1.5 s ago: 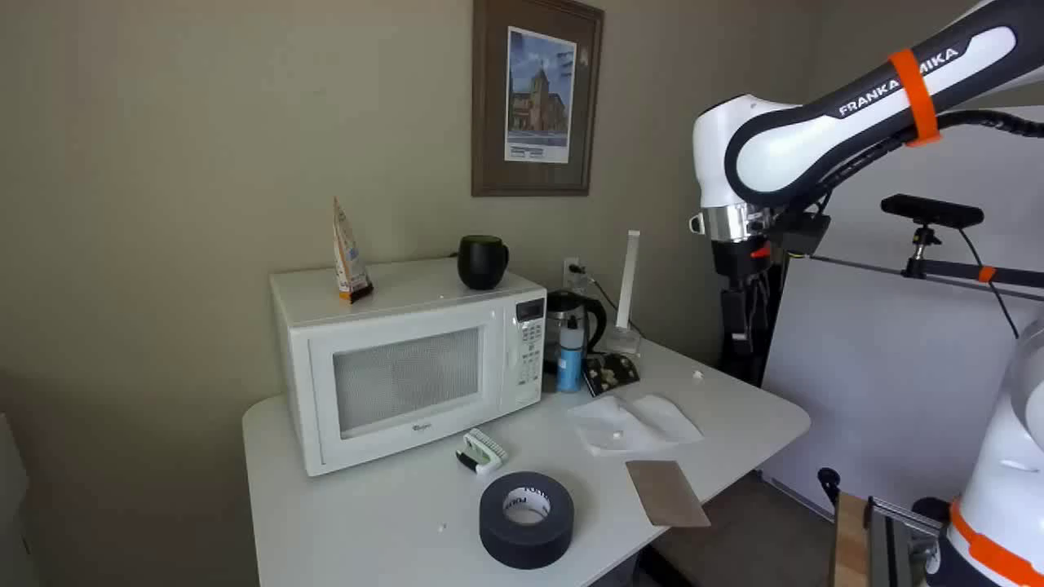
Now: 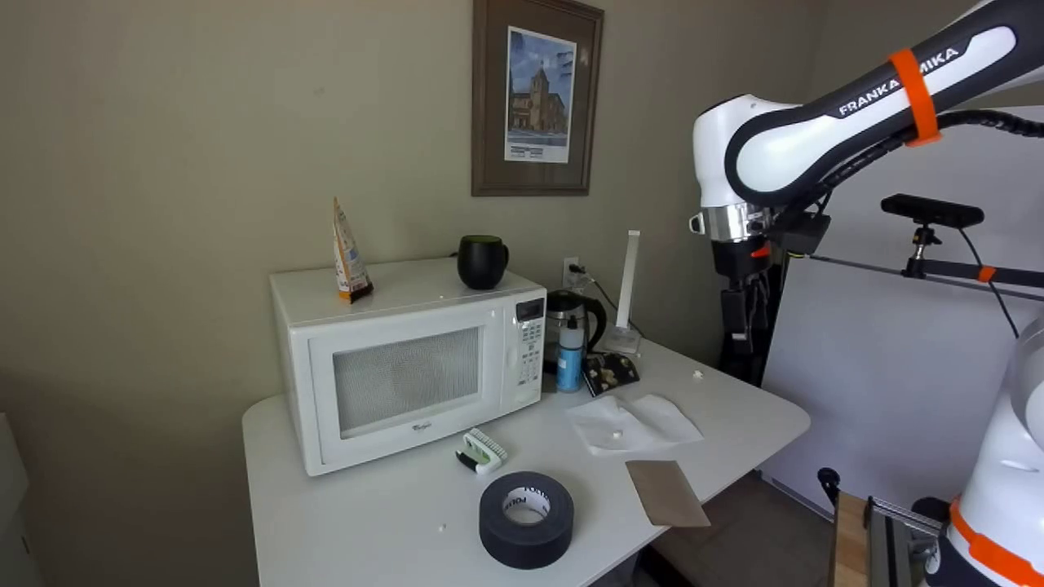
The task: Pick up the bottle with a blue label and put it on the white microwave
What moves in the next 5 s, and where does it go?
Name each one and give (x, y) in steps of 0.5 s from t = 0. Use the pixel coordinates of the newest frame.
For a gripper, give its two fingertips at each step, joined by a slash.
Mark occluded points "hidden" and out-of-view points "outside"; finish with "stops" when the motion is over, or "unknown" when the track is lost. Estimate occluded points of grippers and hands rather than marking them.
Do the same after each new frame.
gripper: (759, 328)/(746, 352) (682, 330)/(658, 346) (606, 303)/(574, 310) (615, 297)/(582, 302) (611, 299)/(579, 304) (601, 325)/(569, 328) (594, 333)/(563, 336) (596, 341)/(566, 343) (588, 349)/(559, 351) (579, 350)/(561, 352) (577, 350)/(560, 352)

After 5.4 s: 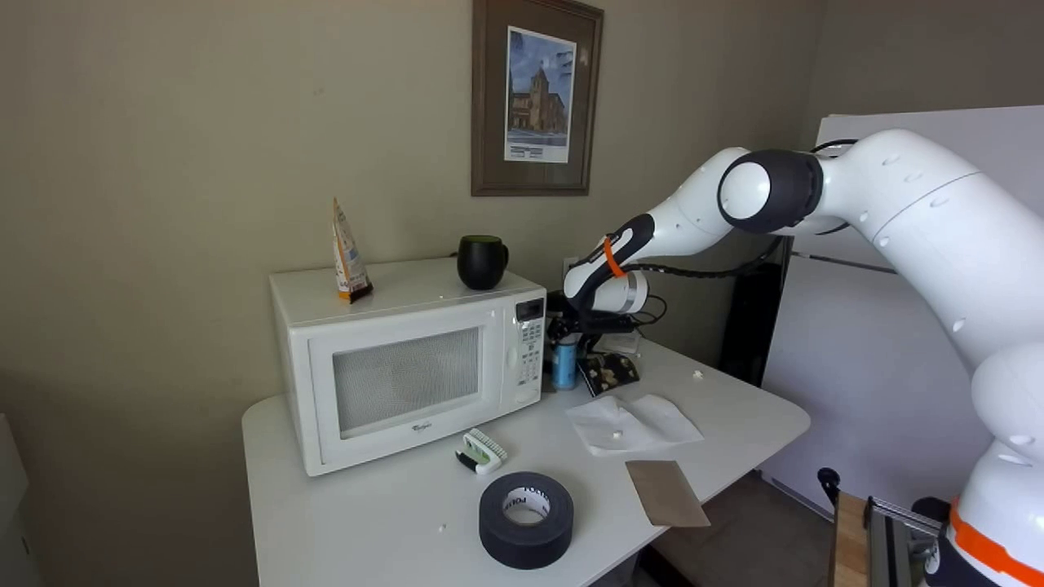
bottle with blue label: (564, 355) (560, 352) (554, 344) (546, 321) (536, 269) (528, 211) (504, 210) (475, 213) (479, 222) stops
gripper: (579, 348)/(553, 350) (570, 350)/(547, 351) (564, 346)/(548, 346) (554, 320)/(538, 320) (547, 275)/(532, 275) (537, 209)/(521, 208) (516, 208)/(499, 207) (485, 212)/(468, 211) (488, 220)/(471, 219) (493, 230)/(475, 229) (510, 229)/(480, 230)

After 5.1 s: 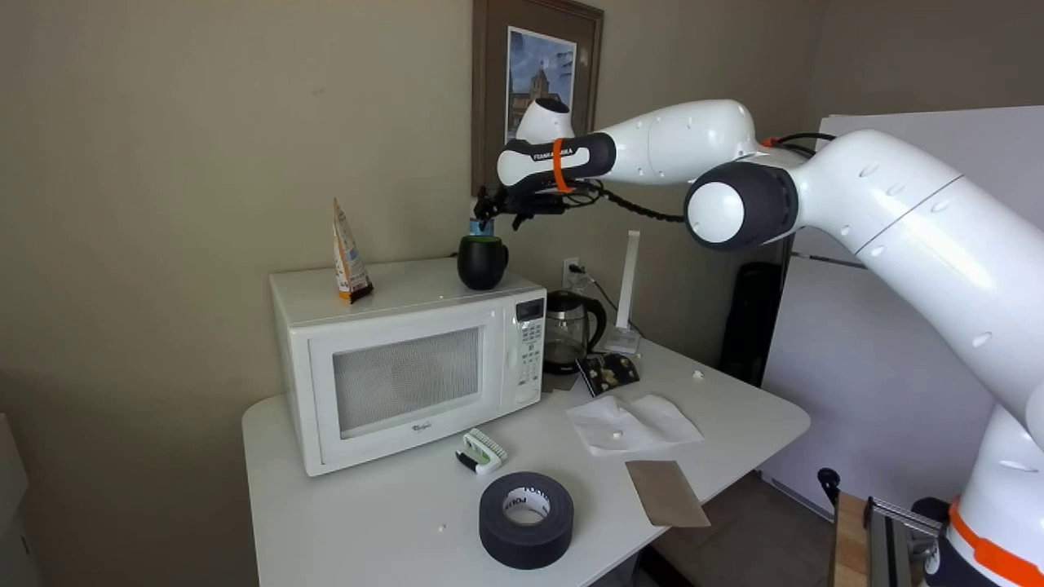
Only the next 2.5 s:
gripper: (513, 228)/(483, 229) (544, 221)/(511, 224) (599, 229)/(568, 230) (641, 251)/(610, 254) (652, 248)/(626, 249) (658, 240)/(632, 238)

